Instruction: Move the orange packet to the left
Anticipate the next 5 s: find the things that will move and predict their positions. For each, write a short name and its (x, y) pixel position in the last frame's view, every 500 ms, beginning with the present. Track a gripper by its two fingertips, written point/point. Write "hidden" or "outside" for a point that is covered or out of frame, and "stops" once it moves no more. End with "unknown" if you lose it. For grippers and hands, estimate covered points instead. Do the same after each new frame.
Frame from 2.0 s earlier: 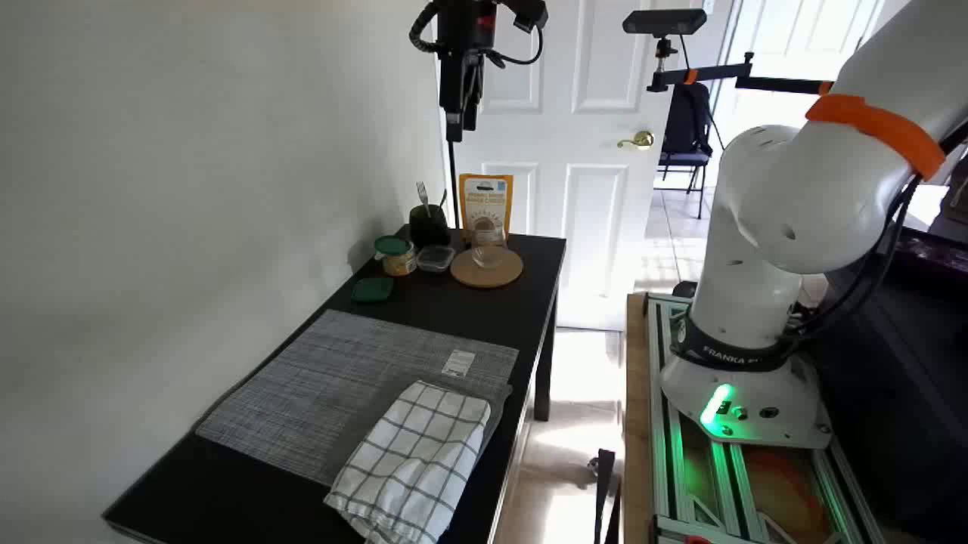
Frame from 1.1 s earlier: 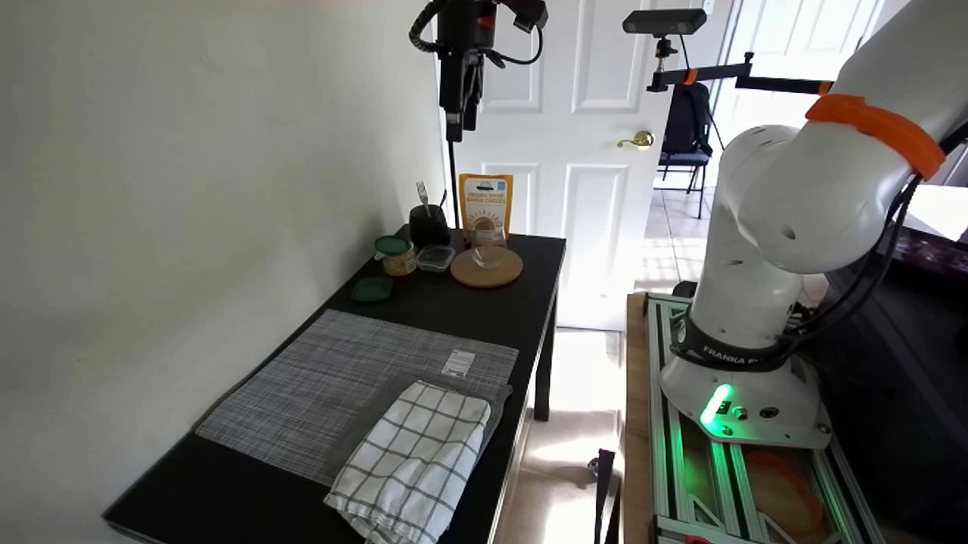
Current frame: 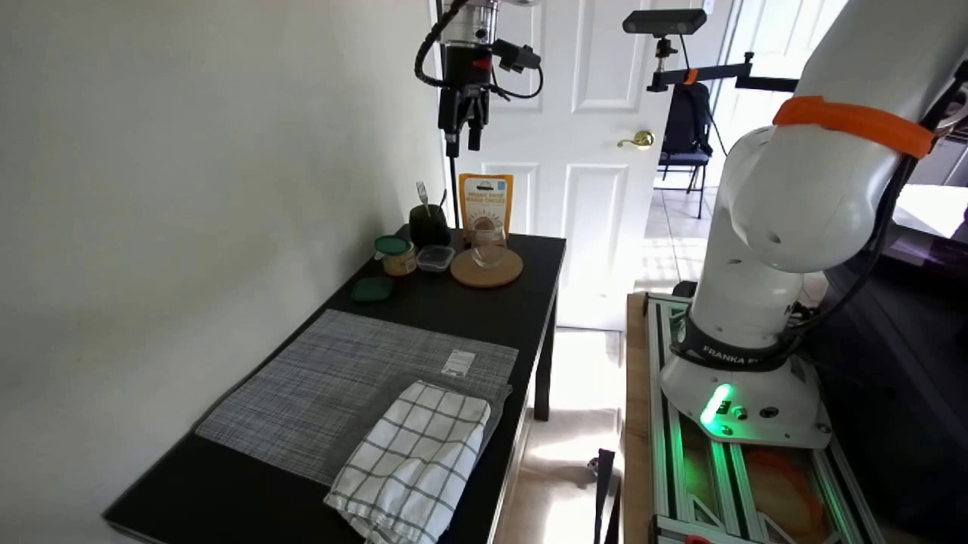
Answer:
gripper: (474, 151)/(454, 158) (497, 155)/(478, 162) (498, 152)/(480, 158) (503, 114)/(489, 133) (511, 115)/(497, 134) (503, 115)/(490, 134) (487, 137)/(478, 154) (482, 155)/(475, 169) (476, 171)/(471, 182) (476, 181)/(475, 186) (486, 177)/(486, 177)

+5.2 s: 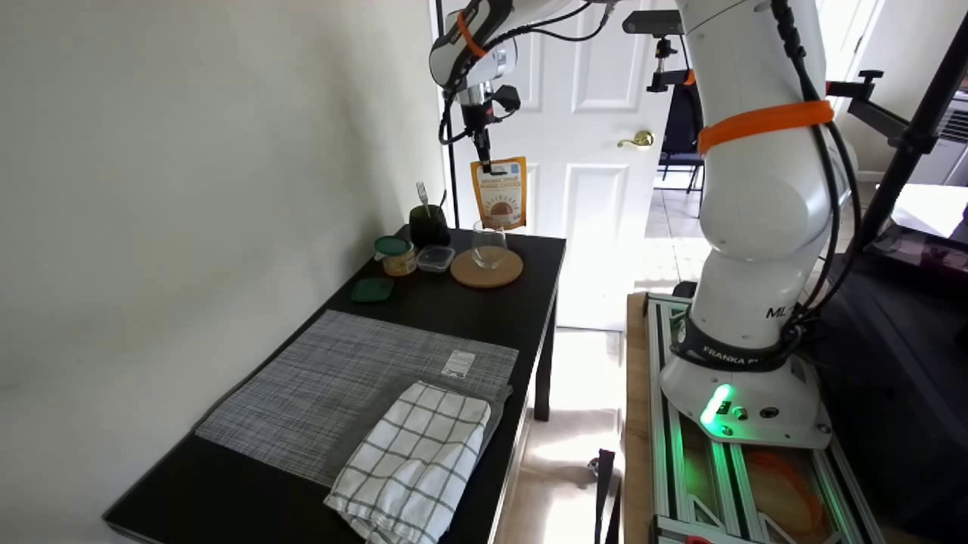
orange and white packet: (501, 193) (502, 163) (469, 142) (460, 144) (411, 151) (349, 166) (319, 181) (294, 222) (276, 293) (272, 325) (271, 352)
gripper: (489, 170)/(489, 170) (491, 141)/(491, 142) (457, 116)/(457, 116) (443, 115)/(444, 116) (409, 115)/(410, 116) (318, 133)/(320, 133) (296, 136)/(297, 137) (270, 179)/(271, 180) (248, 256)/(250, 257) (233, 285)/(235, 286) (241, 318)/(243, 319)

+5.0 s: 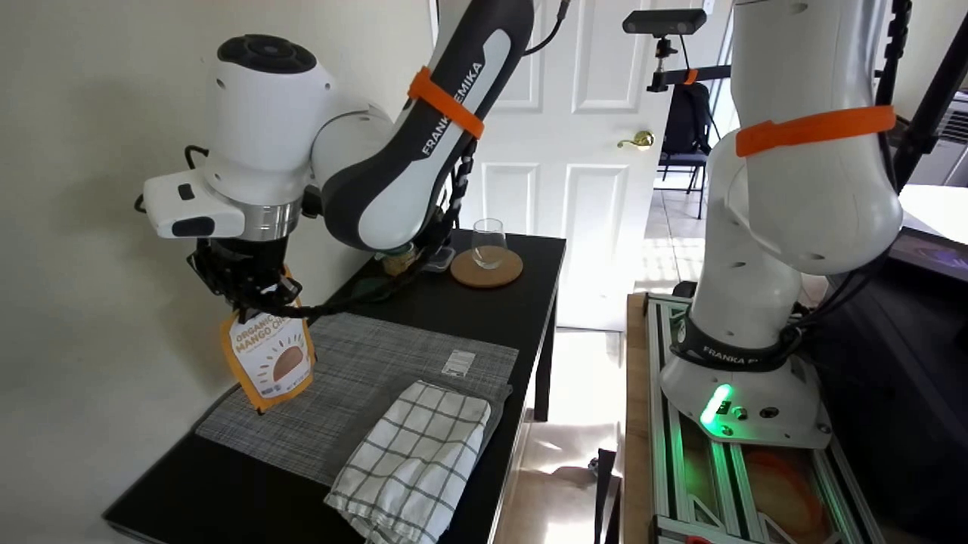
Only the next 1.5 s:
orange and white packet: (271, 352) (271, 381) stops
gripper: (241, 318)/(243, 319) (245, 350)/(247, 350) (225, 355)/(252, 364) (185, 307)/(254, 332)

